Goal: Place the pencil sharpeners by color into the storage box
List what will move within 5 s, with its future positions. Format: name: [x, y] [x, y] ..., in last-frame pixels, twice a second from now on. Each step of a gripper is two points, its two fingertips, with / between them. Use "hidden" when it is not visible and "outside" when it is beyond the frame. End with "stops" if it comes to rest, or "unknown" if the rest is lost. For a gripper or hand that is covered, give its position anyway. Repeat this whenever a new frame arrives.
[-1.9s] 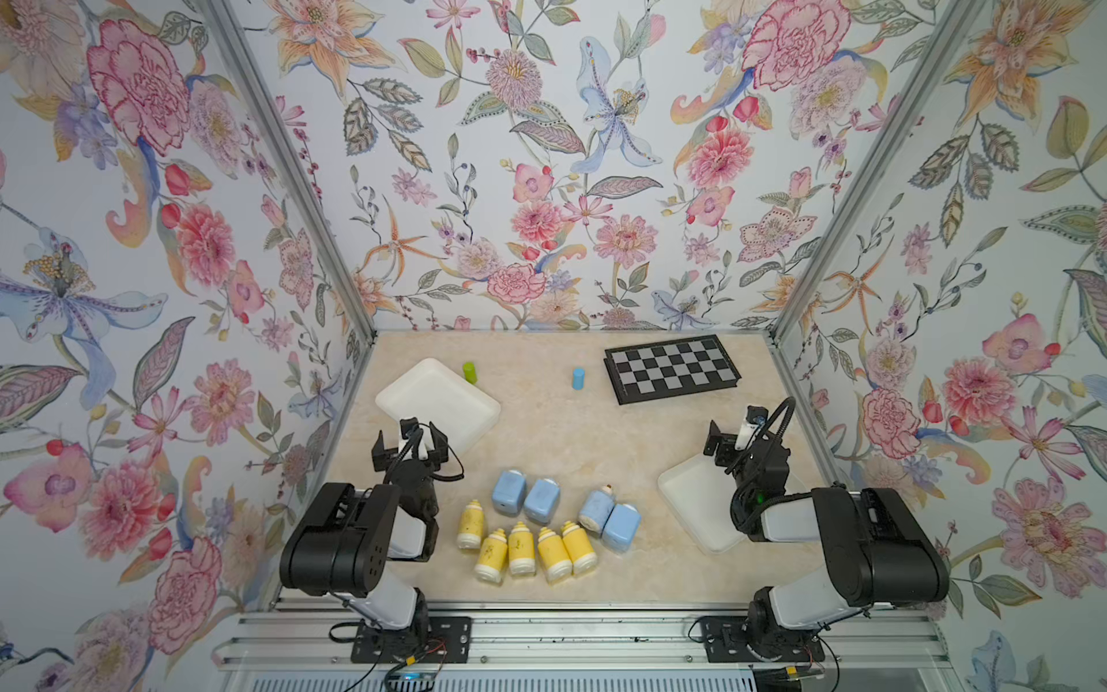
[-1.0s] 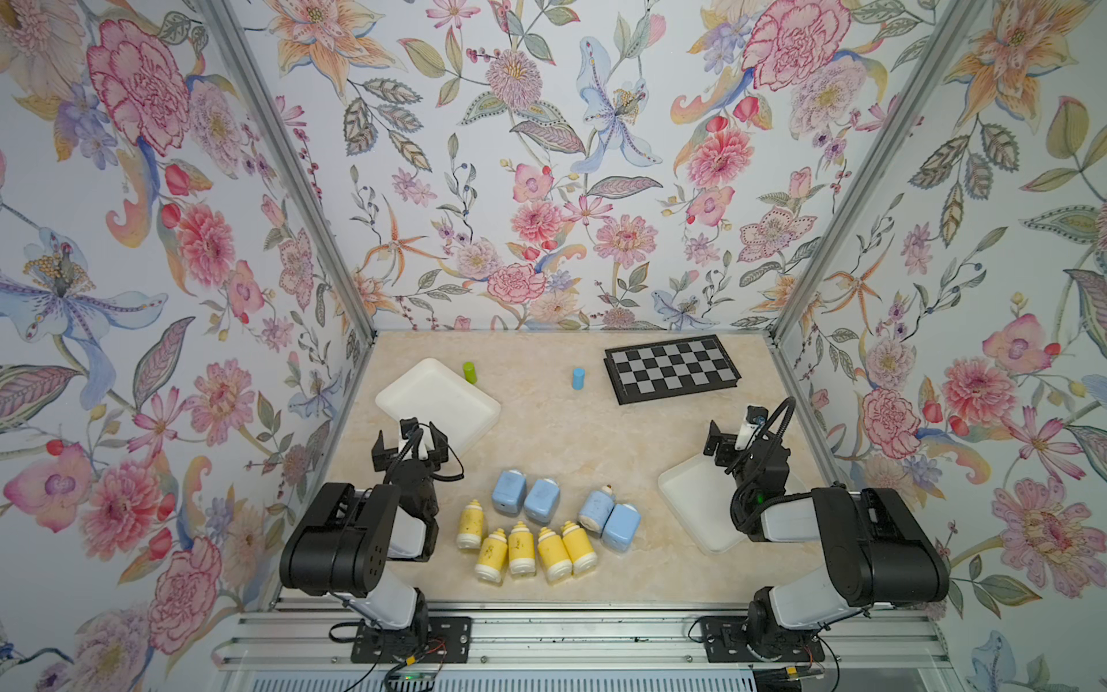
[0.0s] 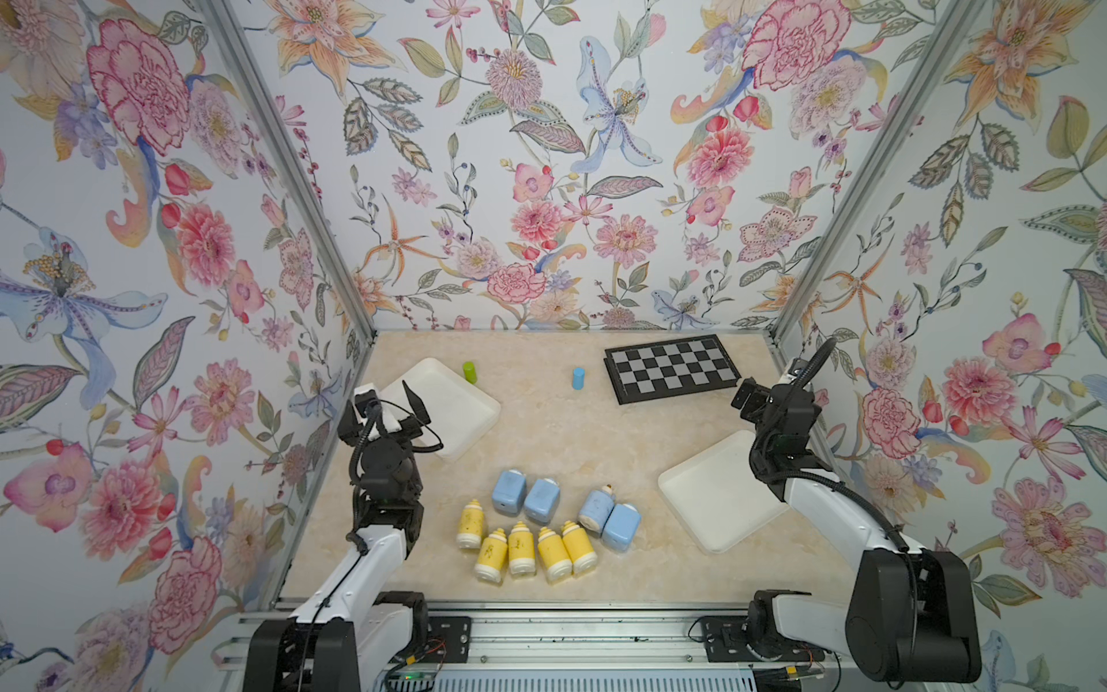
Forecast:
white storage tray: [732, 490] [732, 490] [731, 490] [731, 490] [728, 488] [721, 483] [715, 478] stops
robot's left gripper: [354, 401]/[403, 384] [353, 348]/[405, 336] [355, 380]/[407, 369] [355, 380]/[408, 367] [358, 379]/[410, 367] [358, 379]/[411, 368] [359, 380]/[411, 368] [361, 382]/[413, 369] [353, 386]/[403, 368] stops
robot's right gripper: [751, 381]/[797, 399] [709, 409]/[758, 417] [669, 484]/[699, 481] [670, 520]/[695, 517] [673, 521]/[681, 520] [652, 494]/[654, 494] [636, 479]/[648, 478] [640, 469]/[666, 469] [630, 517]/[668, 522] [621, 524]/[659, 533] [610, 524]/[646, 532]

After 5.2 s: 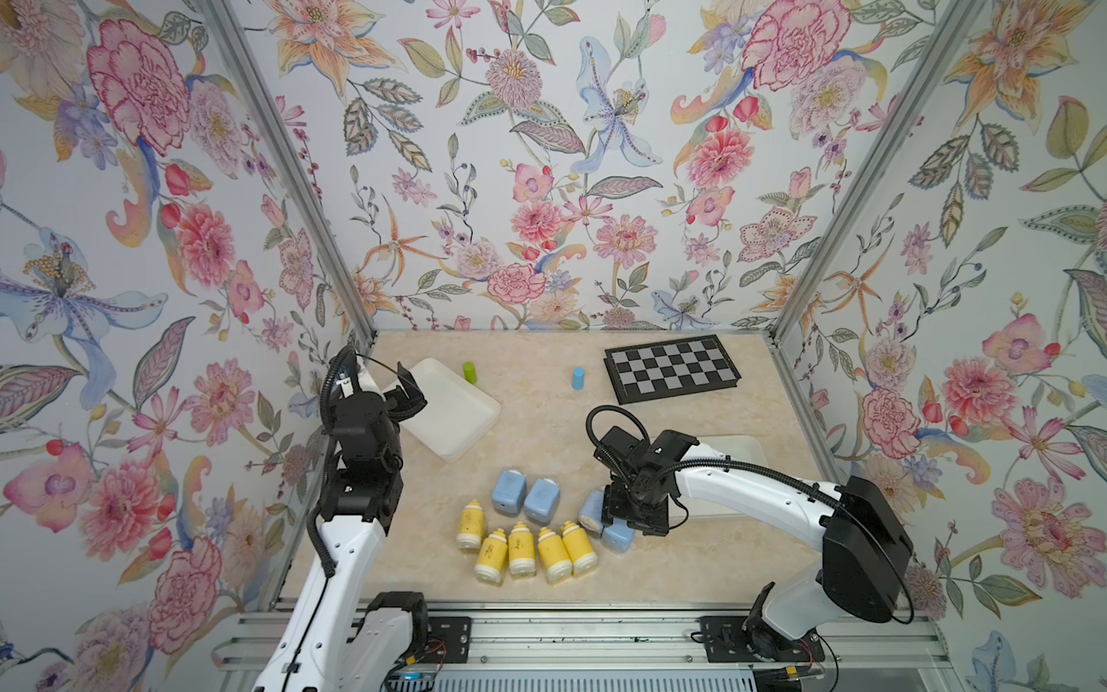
blue pencil sharpener: [621, 526] [625, 529] [629, 530] [635, 530] [652, 515] [670, 494] [679, 487] [674, 497] stops
robot's right gripper: [607, 524]/[642, 532] [608, 524]/[639, 531] [617, 529]/[643, 534] [620, 532]/[646, 534] [630, 506]/[657, 505] [666, 481]/[692, 480] [666, 491]/[692, 490] [661, 494]/[686, 494] [656, 498]/[681, 498] stops

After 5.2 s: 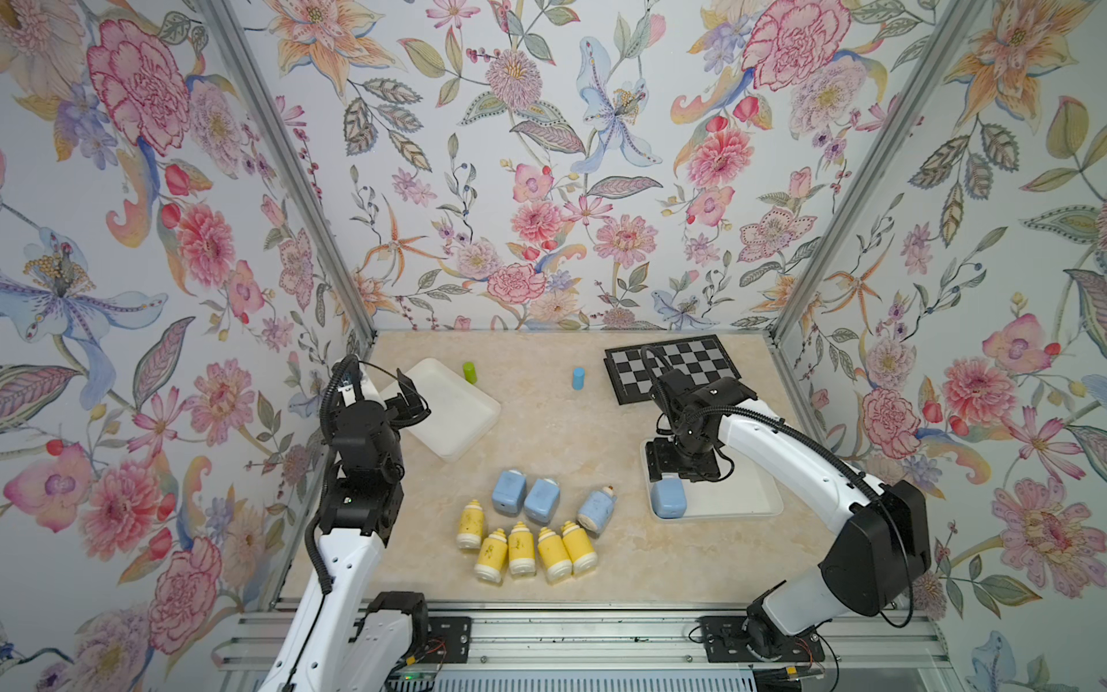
blue and white pencil sharpener: [597, 509] [597, 509] [597, 509] [597, 509] [597, 509] [597, 507] [597, 504] [597, 501] [599, 493] [603, 484] [610, 472]
robot's right gripper: [651, 480]/[689, 480] [608, 503]/[651, 506] [582, 511]/[624, 516] [578, 514]/[618, 517] [574, 512]/[611, 515] [579, 512]/[608, 513] [582, 513]/[609, 512] [583, 513]/[609, 510] [589, 502]/[614, 496] [594, 495]/[619, 488] [594, 486]/[619, 479]

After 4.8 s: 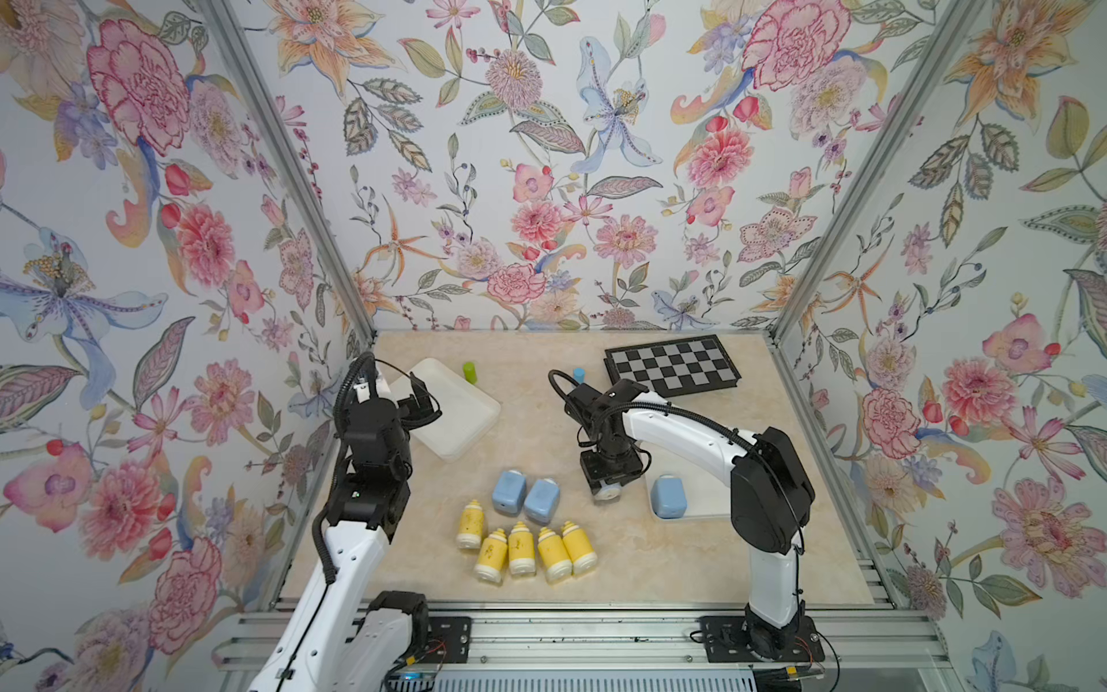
blue and white pencil sharpener: [605, 481] [616, 458] [663, 440] [703, 447] [722, 467] [739, 472] [750, 477] [753, 481] stops
robot's right gripper: [594, 492]/[619, 485] [606, 468]/[631, 462] [656, 437]/[683, 433] [694, 456]/[722, 455] [713, 476]/[741, 476] [729, 475]/[757, 474] [738, 481]/[766, 480] [740, 486]/[768, 486] [740, 486]/[768, 487] [740, 489]/[774, 489] [741, 488]/[778, 487]

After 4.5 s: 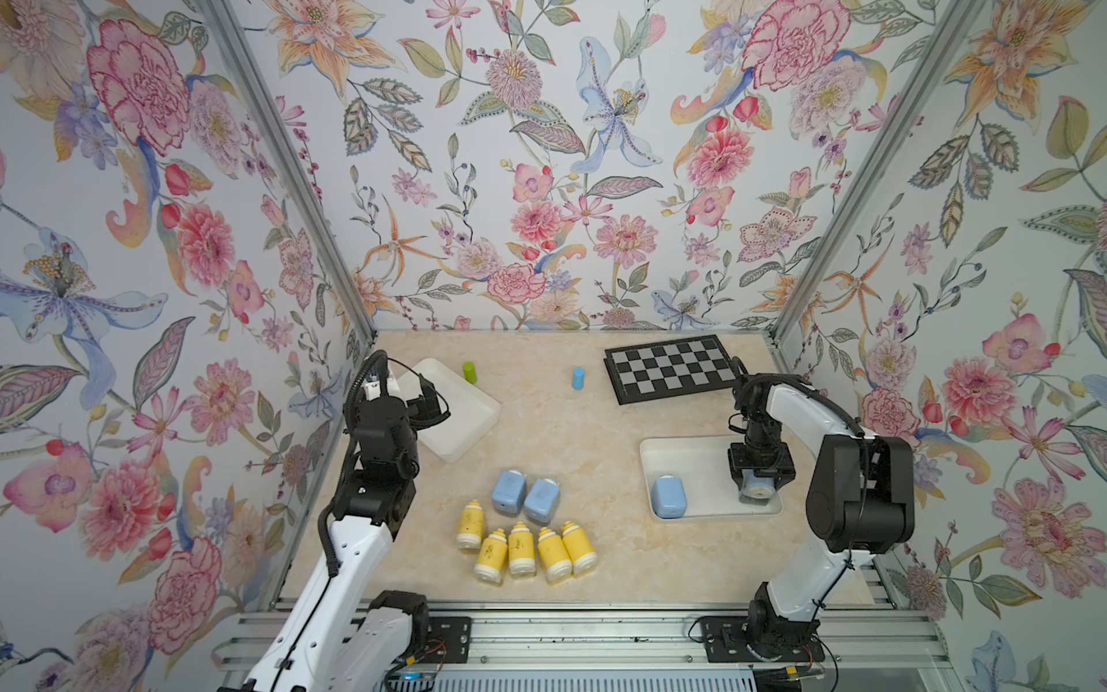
robot's right gripper: [740, 489]/[774, 489] [741, 488]/[778, 487] [750, 486]/[779, 485] [753, 487]/[783, 486] [750, 489]/[790, 487] [747, 460]/[784, 456] [711, 457]/[729, 455] [613, 462]/[642, 458] [544, 495]/[584, 495] [523, 493]/[562, 496] [526, 494]/[561, 498]

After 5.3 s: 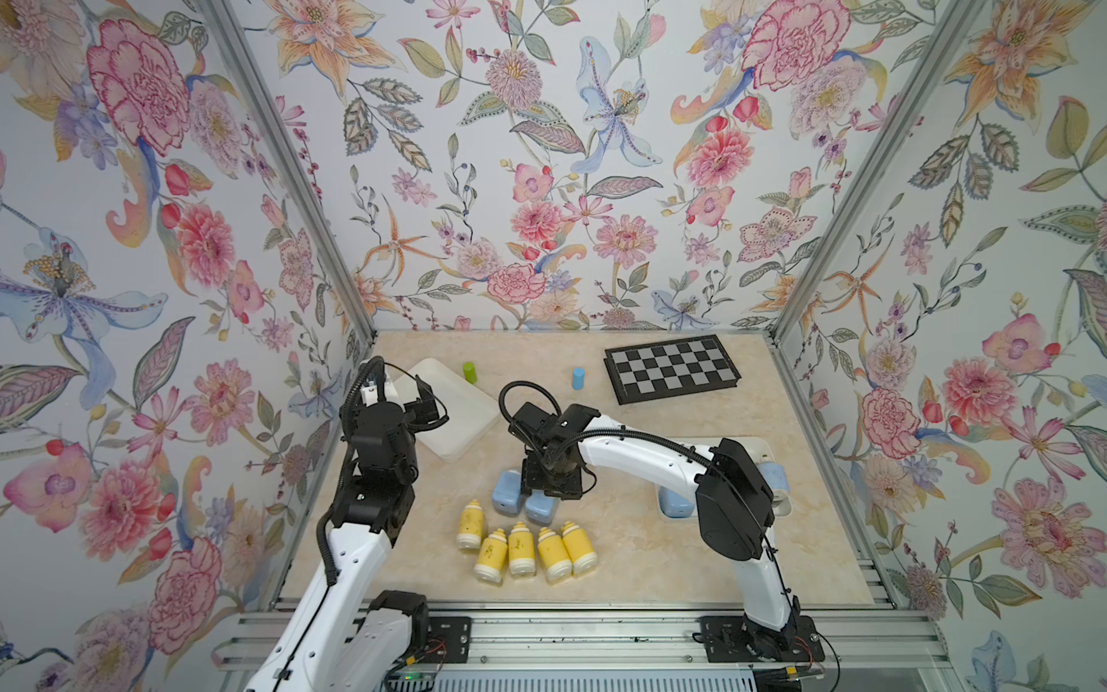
blue pencil sharpener: [543, 500] [547, 502] [572, 486] [664, 431] [742, 455] [740, 474] [726, 490] [715, 493] stops
robot's right gripper: [527, 495]/[560, 497] [531, 502]/[557, 502] [545, 485]/[570, 484] [647, 426]/[674, 426] [726, 449]/[756, 451] [725, 468]/[754, 468] [710, 487]/[737, 488] [700, 488]/[726, 490] [696, 492]/[722, 494] stops

